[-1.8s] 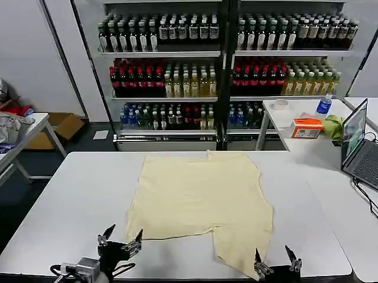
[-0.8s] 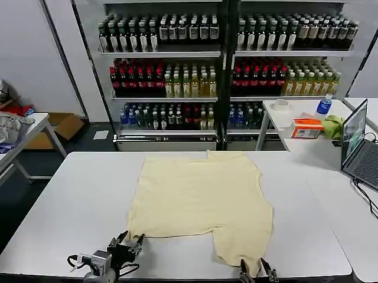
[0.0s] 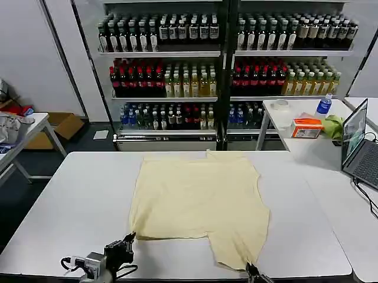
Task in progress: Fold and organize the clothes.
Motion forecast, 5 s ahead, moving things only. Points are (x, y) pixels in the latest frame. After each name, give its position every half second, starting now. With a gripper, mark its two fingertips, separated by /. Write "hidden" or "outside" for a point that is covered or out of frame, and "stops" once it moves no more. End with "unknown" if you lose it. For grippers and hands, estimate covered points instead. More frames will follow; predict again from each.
pale yellow T-shirt: (202, 202) (198, 200) (194, 198) stops
robot's left gripper: (134, 234)/(135, 234) (127, 234)/(128, 234) (121, 224)/(121, 224) (121, 216)/(122, 216) (128, 216)/(128, 216) (122, 214)/(142, 219) (120, 219)/(141, 223) (118, 219)/(138, 222) (128, 217)/(129, 217) (129, 216)/(130, 216) (130, 220)/(130, 220)
robot's right gripper: (250, 252)/(250, 252) (260, 234)/(260, 234) (255, 212)/(255, 212) (245, 198)/(245, 198) (238, 195)/(238, 195) (226, 202)/(246, 195) (236, 208)/(257, 202) (246, 215)/(267, 212) (251, 219)/(251, 219) (250, 221)/(250, 221) (253, 225)/(253, 225)

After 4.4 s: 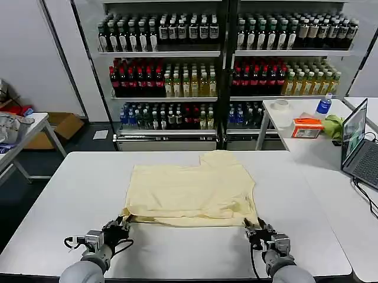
pale yellow T-shirt: (191, 193) (193, 195) (195, 204) (195, 213) (194, 218) (194, 219) (194, 219) (194, 219) (194, 219) (192, 218) (190, 217)
robot's left gripper: (129, 216)/(130, 216) (130, 219)/(131, 219) (128, 228)/(128, 228) (111, 246)/(133, 249) (105, 250)/(129, 254) (93, 228)/(117, 230) (100, 205)/(121, 206) (111, 193)/(130, 194) (119, 187)/(137, 188) (131, 192)/(132, 192) (132, 195)/(132, 195)
robot's right gripper: (249, 220)/(249, 220) (252, 223)/(252, 223) (258, 234)/(258, 234) (250, 249)/(272, 242) (254, 235)/(277, 228) (249, 209)/(271, 204) (232, 183)/(252, 179) (223, 167)/(240, 164) (222, 164)/(238, 162) (228, 170)/(228, 170) (227, 174)/(227, 174)

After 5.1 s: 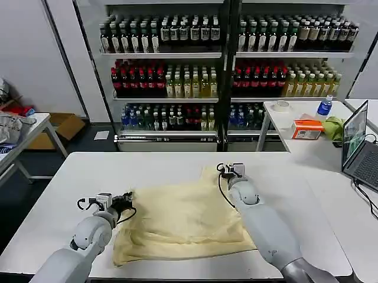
pale yellow T-shirt: (189, 216) (188, 216) (190, 216) (191, 221) (190, 226) (189, 231) (188, 231) (188, 231) (189, 231) (191, 232) (175, 231)
robot's left gripper: (132, 194)/(132, 194) (130, 187)/(131, 187) (129, 188)/(129, 188) (126, 198)/(127, 198) (124, 213)/(125, 213) (114, 223)/(134, 227) (109, 222)/(130, 224) (119, 230)/(119, 230) (126, 234)/(127, 234) (133, 239)/(134, 238) (113, 229)/(114, 229)
robot's right gripper: (226, 172)/(226, 172) (226, 161)/(226, 161) (238, 159)/(238, 159) (250, 174)/(250, 174) (251, 194)/(251, 194) (239, 213)/(259, 209) (242, 213)/(262, 209) (246, 216)/(267, 212) (248, 216)/(269, 213) (250, 216)/(271, 213) (250, 213)/(272, 210)

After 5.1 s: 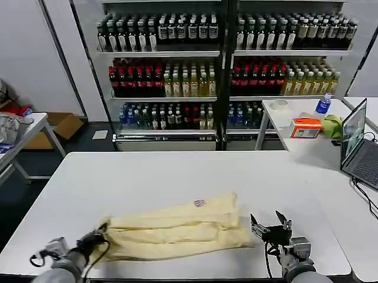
pale yellow T-shirt: (171, 231) (140, 225) (145, 223) (159, 221) (163, 222) (166, 223) stops
robot's left gripper: (104, 227)/(104, 226) (71, 202)/(71, 202) (98, 188)/(99, 188) (143, 186)/(144, 185) (164, 198)/(177, 190) (169, 197)/(184, 190) (144, 202)/(160, 196) (145, 218)/(164, 217) (156, 216)/(156, 216) (160, 215)/(160, 215) (175, 221)/(176, 221)

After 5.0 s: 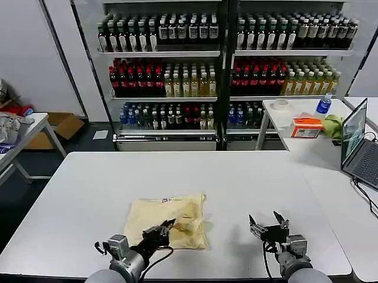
pale yellow T-shirt: (167, 223) (168, 224) (168, 224) (168, 224) (168, 224) (169, 224) (172, 224) (176, 223) (164, 221) (112, 206) (71, 194)
robot's left gripper: (175, 221)/(176, 221) (178, 232)/(197, 236) (162, 226)/(182, 229) (124, 219)/(143, 216) (126, 224)/(141, 216) (134, 223)/(147, 214) (147, 217)/(147, 217) (149, 215)/(150, 215) (144, 210)/(144, 210) (72, 189)/(72, 189) (82, 181)/(82, 181)

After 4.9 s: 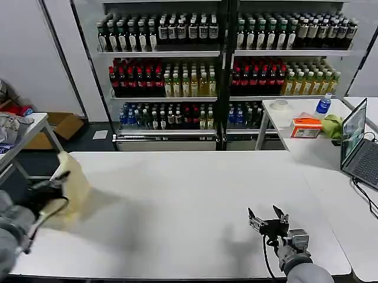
pale yellow T-shirt: (64, 192) (100, 201) (134, 208) (158, 202) (168, 205) (168, 205) (168, 205) (168, 205) (169, 204) (174, 203) (180, 200)
robot's left gripper: (68, 173)/(68, 173) (134, 200)/(134, 200) (165, 199)/(165, 199) (182, 188)/(200, 189) (179, 179)/(196, 177) (112, 176)/(131, 173) (72, 189)/(95, 183) (61, 192)/(85, 186) (61, 194)/(85, 188) (61, 194)/(85, 188) (65, 195)/(88, 189)
robot's right gripper: (248, 208)/(269, 205) (252, 210)/(273, 207) (255, 211)/(277, 209) (256, 211)/(278, 209) (251, 208)/(272, 205) (230, 202)/(250, 199) (202, 192)/(218, 195) (190, 192)/(203, 196) (196, 196)/(196, 196) (202, 191)/(202, 191) (201, 183)/(215, 188)

